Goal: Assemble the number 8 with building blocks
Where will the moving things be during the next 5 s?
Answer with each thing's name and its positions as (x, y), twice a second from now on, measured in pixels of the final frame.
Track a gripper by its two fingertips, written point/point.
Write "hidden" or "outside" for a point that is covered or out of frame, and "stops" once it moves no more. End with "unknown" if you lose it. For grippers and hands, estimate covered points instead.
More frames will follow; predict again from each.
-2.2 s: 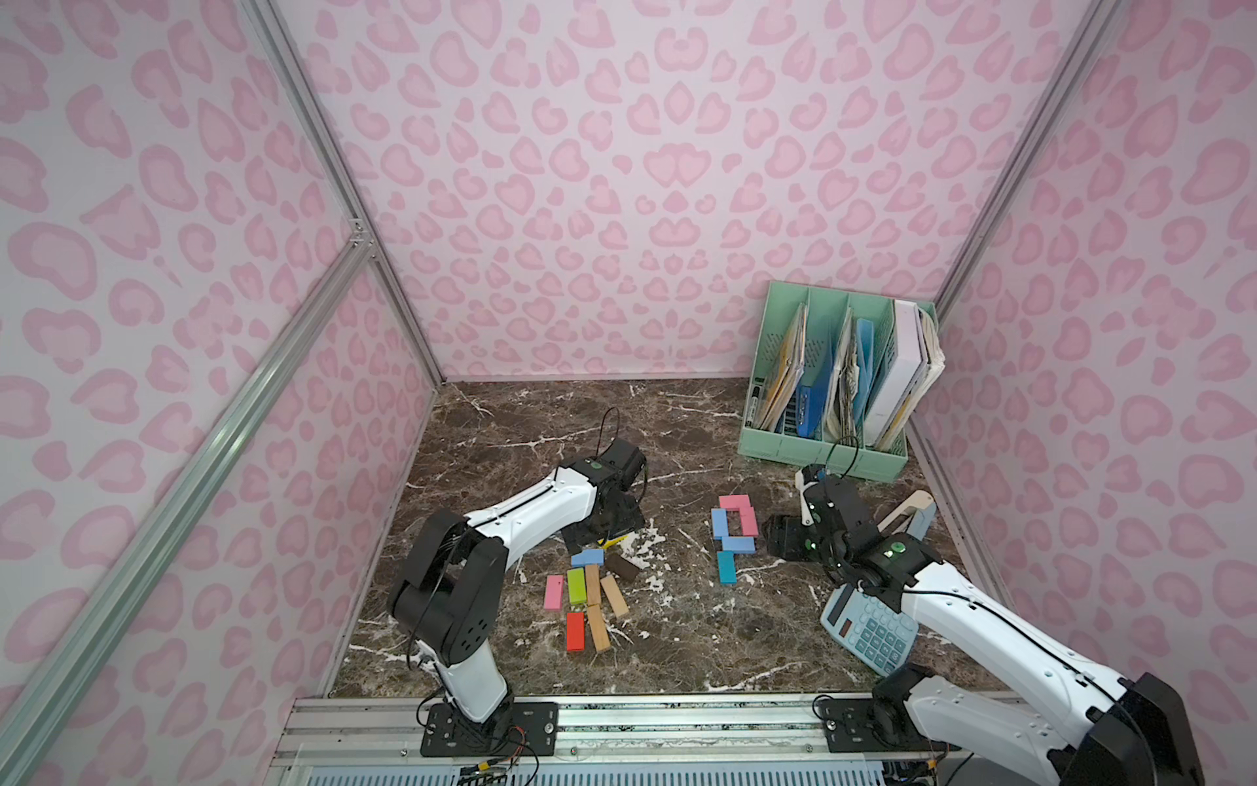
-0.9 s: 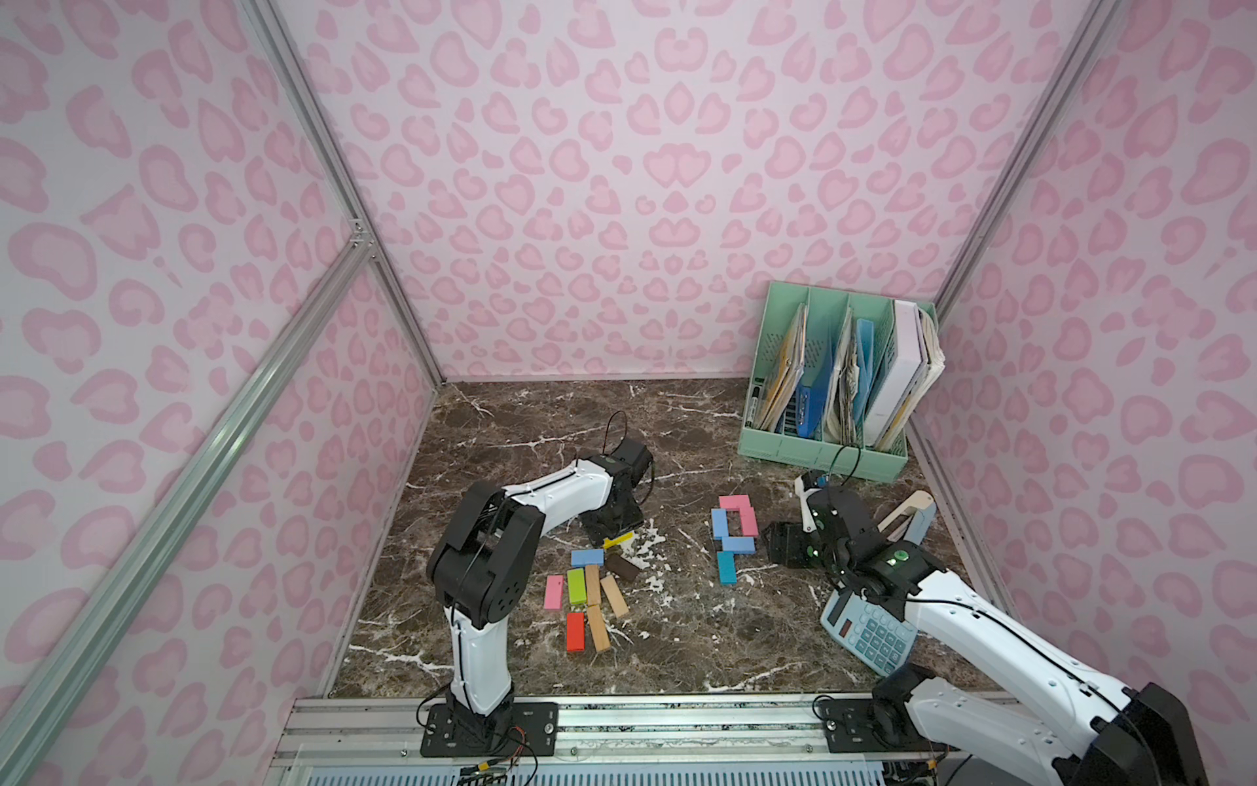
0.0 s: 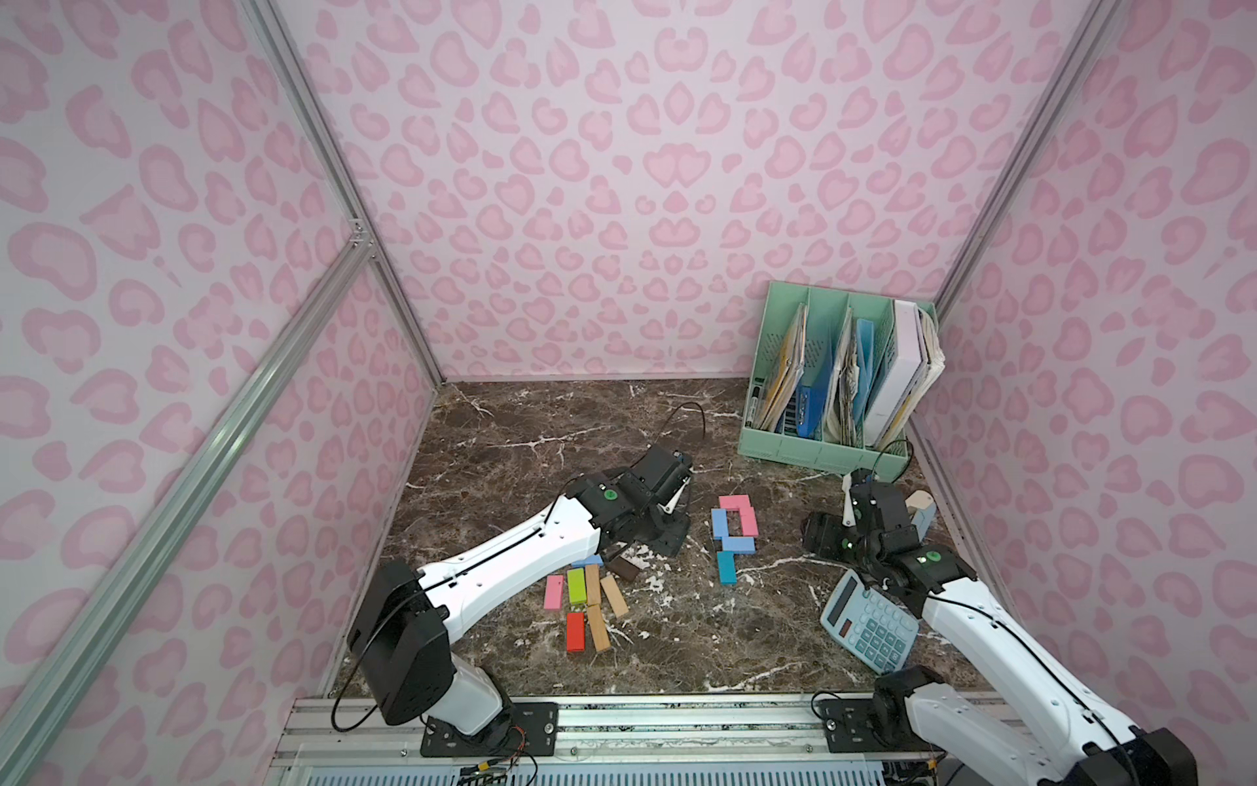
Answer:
robot's left gripper: (656, 520)/(684, 535) (710, 559)/(730, 588) (735, 581)/(750, 612) (742, 588)/(755, 619) (744, 592)/(761, 631) (734, 561)/(761, 609) (660, 520)/(701, 558) (613, 497)/(662, 524) (583, 498)/(634, 525) stops
robot's right gripper: (802, 524)/(843, 534) (816, 525)/(857, 540) (833, 522)/(874, 542) (842, 521)/(882, 543) (843, 521)/(884, 543) (820, 520)/(860, 537) (753, 562)/(795, 559) (743, 588)/(779, 581) (736, 611)/(764, 604) (747, 607)/(764, 603) (763, 584)/(780, 583)

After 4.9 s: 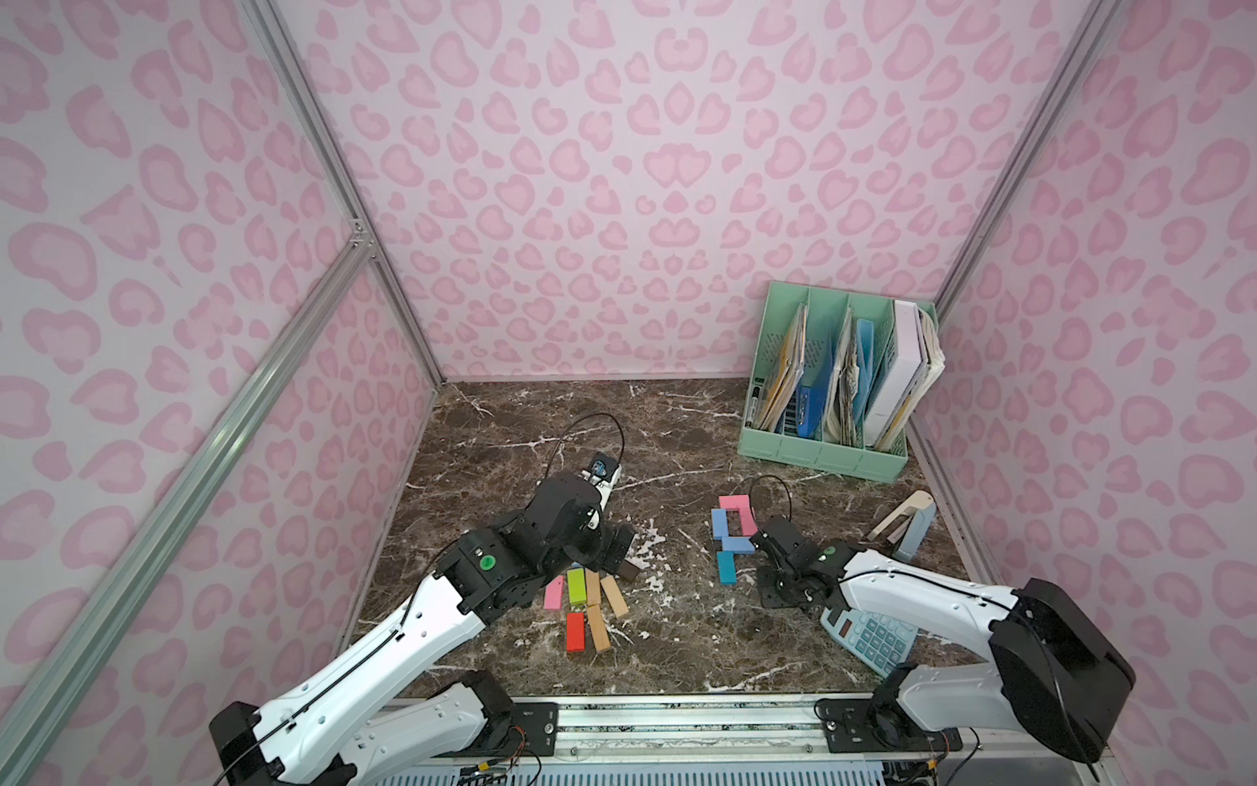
robot's left gripper: (579, 500)/(630, 528) (578, 501)/(629, 529) (578, 501)/(629, 529) (577, 502)/(628, 530) (576, 503)/(627, 531) (571, 505)/(623, 532) (553, 526)/(607, 526) (551, 549)/(600, 539) (566, 560)/(607, 549) (572, 566)/(608, 557) (577, 556)/(606, 550)
robot's right gripper: (765, 590)/(782, 589) (753, 578)/(770, 576) (755, 574)/(772, 573) (752, 572)/(769, 571) (749, 569)/(768, 568) (740, 551)/(771, 550) (733, 519)/(770, 515) (720, 533)/(757, 526) (726, 539)/(766, 531) stops

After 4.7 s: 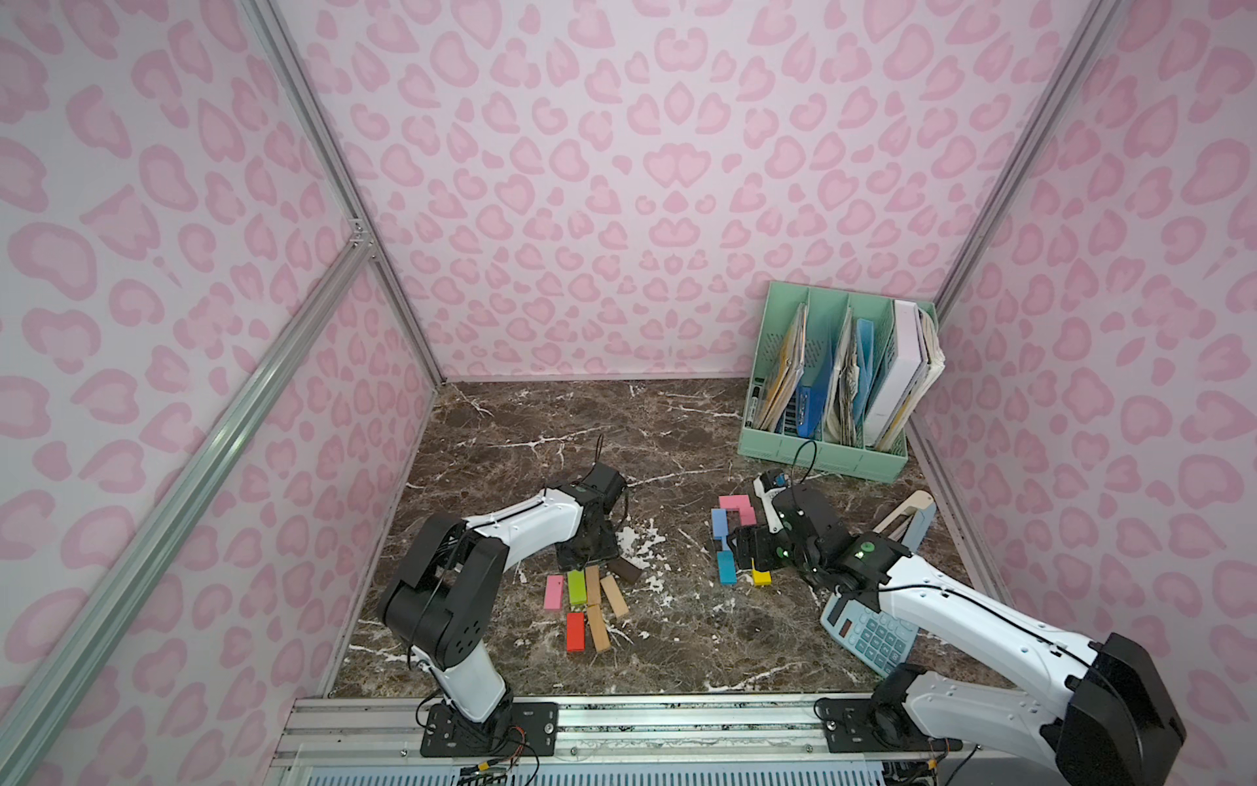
robot's left gripper: (576, 564)/(606, 557) (583, 549)/(613, 543) (661, 580)/(694, 579) (724, 607)/(757, 606) (732, 613)/(765, 609) (730, 612)/(780, 604) (653, 549)/(707, 539) (594, 520)/(650, 513) (597, 521)/(652, 519) stops
robot's right gripper: (728, 539)/(770, 532) (739, 528)/(783, 522) (800, 504)/(849, 514) (816, 503)/(866, 516) (819, 509)/(868, 523) (817, 512)/(866, 526) (791, 531)/(836, 540) (743, 587)/(789, 587) (732, 607)/(776, 604) (731, 610)/(768, 607) (730, 604)/(760, 602)

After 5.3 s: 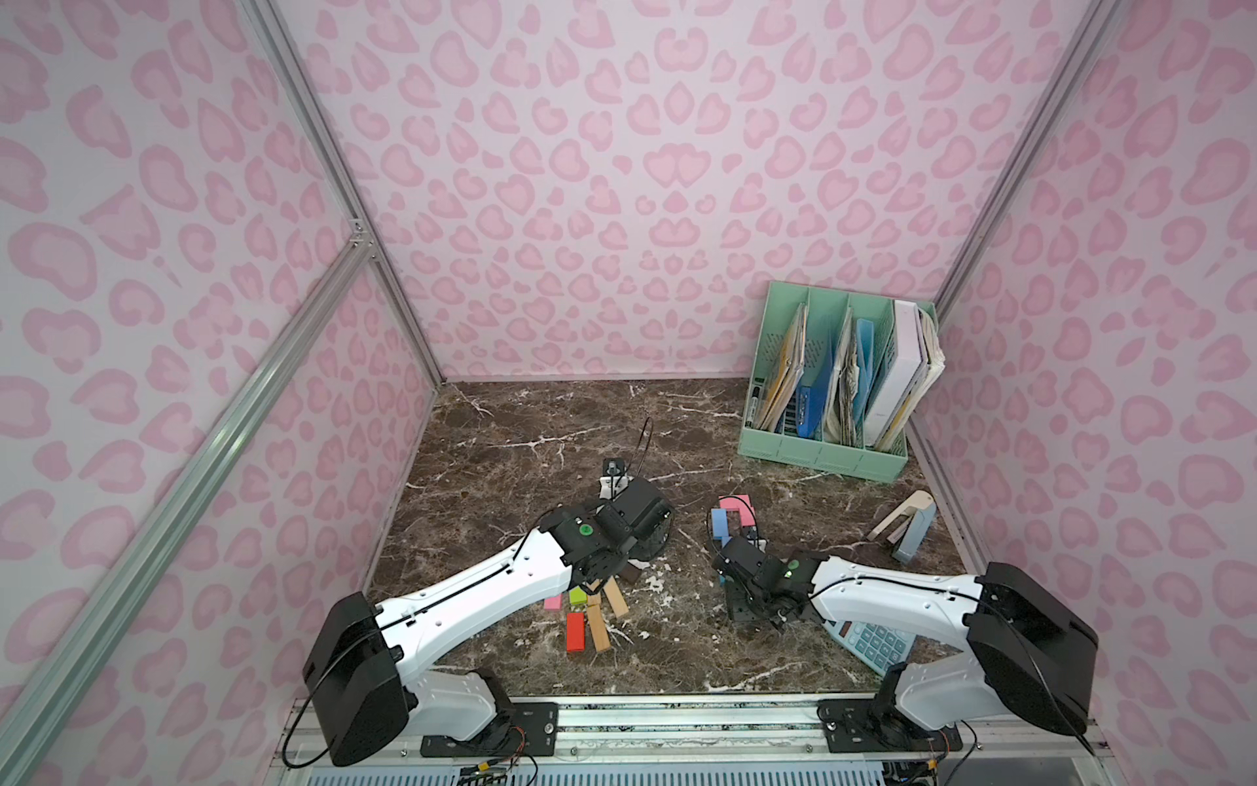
robot's left gripper: (597, 527)/(651, 526) (598, 529)/(652, 528) (599, 529)/(653, 528) (599, 530)/(653, 528) (598, 531)/(652, 529) (581, 531)/(635, 525) (541, 564)/(591, 547) (529, 591)/(566, 573) (539, 599)/(567, 585) (546, 599)/(562, 591) (550, 546)/(564, 541)
robot's right gripper: (732, 601)/(763, 598) (729, 597)/(761, 594) (729, 595)/(760, 593) (728, 594)/(761, 592) (726, 595)/(766, 592) (720, 572)/(768, 567) (723, 555)/(768, 547) stops

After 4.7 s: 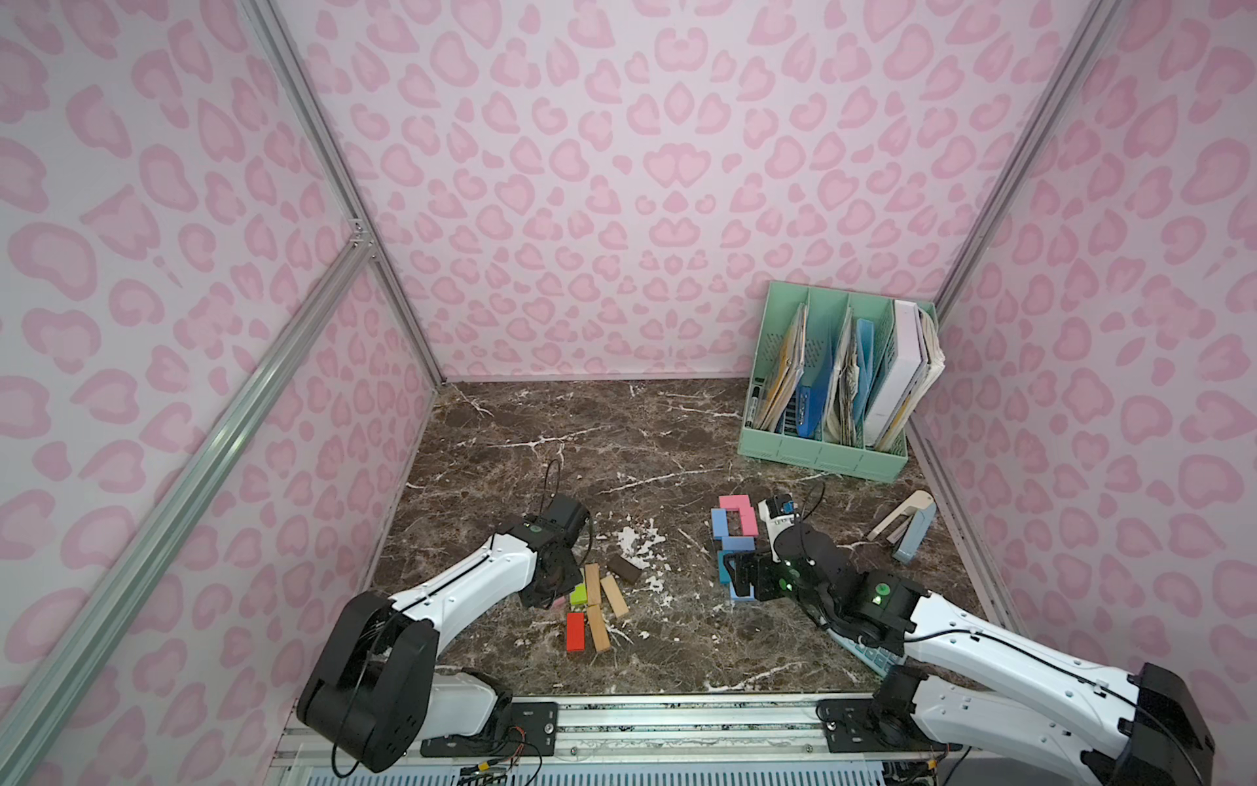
robot's left gripper: (548, 592)/(559, 586) (570, 519)/(584, 516) (642, 511)/(654, 513) (644, 522)/(657, 525) (611, 500)/(656, 502) (546, 500)/(601, 497) (518, 512)/(575, 516) stops
robot's right gripper: (725, 559)/(769, 551) (730, 549)/(776, 542) (738, 544)/(784, 537) (738, 553)/(784, 546) (722, 544)/(766, 521) (664, 527)/(681, 480) (644, 532)/(649, 486) (642, 537)/(647, 494) (644, 537)/(650, 500) (643, 531)/(652, 504) (637, 518)/(664, 509)

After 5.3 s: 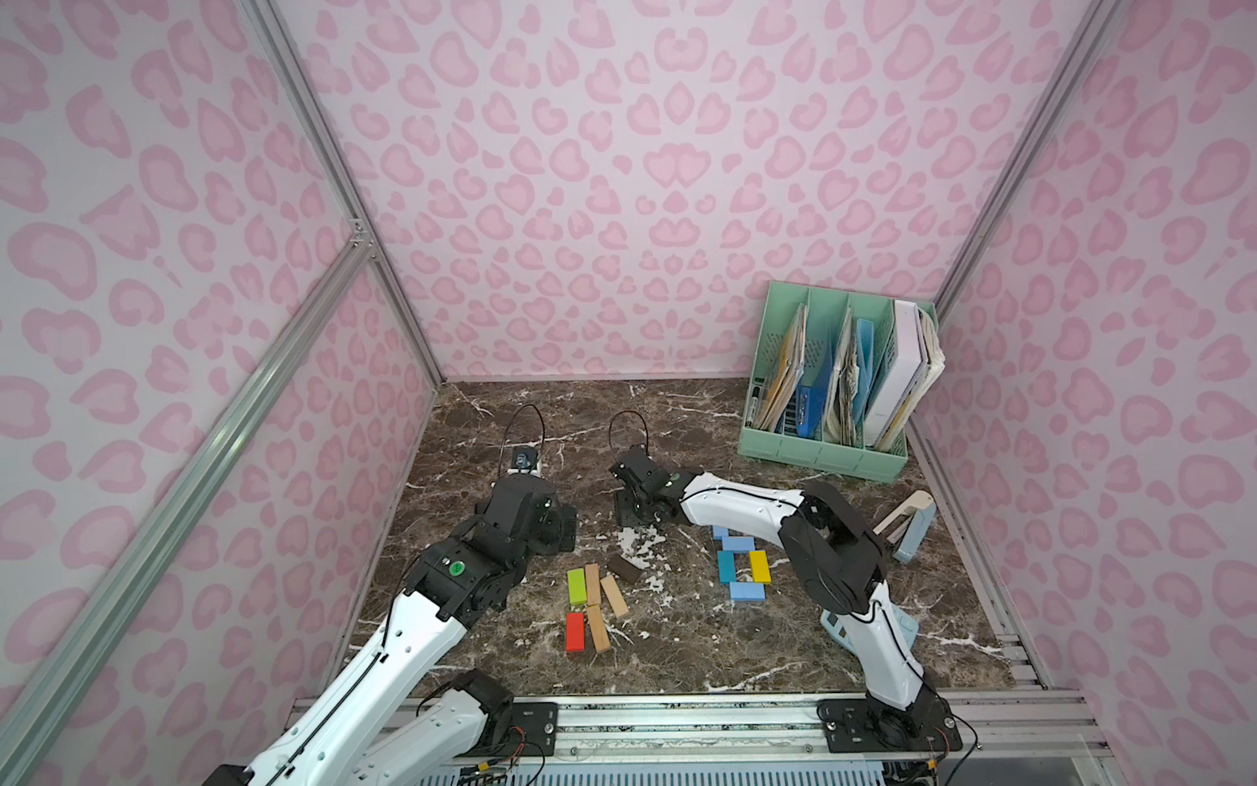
robot's left gripper: (509, 507)/(567, 510) (508, 507)/(567, 510) (508, 507)/(567, 510) (508, 509)/(566, 511) (527, 546)/(579, 524) (582, 573)/(621, 544) (612, 576)/(641, 552) (622, 575)/(643, 558) (620, 580)/(638, 566) (629, 565)/(642, 557) (629, 549)/(644, 546)
robot's right gripper: (619, 510)/(648, 507) (629, 504)/(658, 502) (629, 502)/(659, 499) (621, 500)/(661, 497) (659, 477)/(703, 469) (731, 498)/(779, 490) (773, 504)/(819, 497) (791, 509)/(836, 502) (786, 513)/(831, 507) (781, 516)/(825, 508) (771, 519)/(814, 509)

